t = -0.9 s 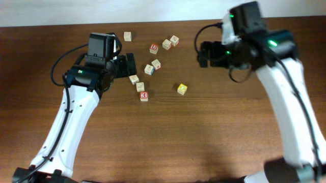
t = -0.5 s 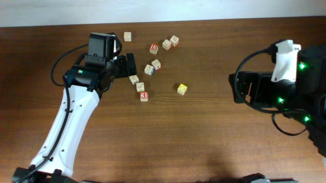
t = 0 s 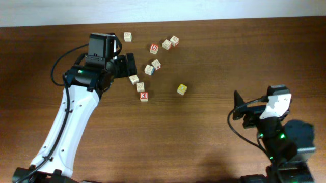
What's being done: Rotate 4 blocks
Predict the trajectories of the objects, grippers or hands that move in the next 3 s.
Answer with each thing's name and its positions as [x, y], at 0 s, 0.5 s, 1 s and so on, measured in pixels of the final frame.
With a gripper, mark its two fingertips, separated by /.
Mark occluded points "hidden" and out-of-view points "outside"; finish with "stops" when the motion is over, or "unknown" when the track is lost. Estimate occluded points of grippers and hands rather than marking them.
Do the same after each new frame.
robot's left gripper: [105, 65]/[131, 61] [105, 65]/[131, 61] [104, 65]/[131, 62] [62, 86]/[95, 84] [75, 113]/[105, 113] [78, 116]/[107, 117] [78, 116]/[107, 117]
robot's right gripper: [237, 87]/[269, 83] [225, 112]/[251, 108] stops

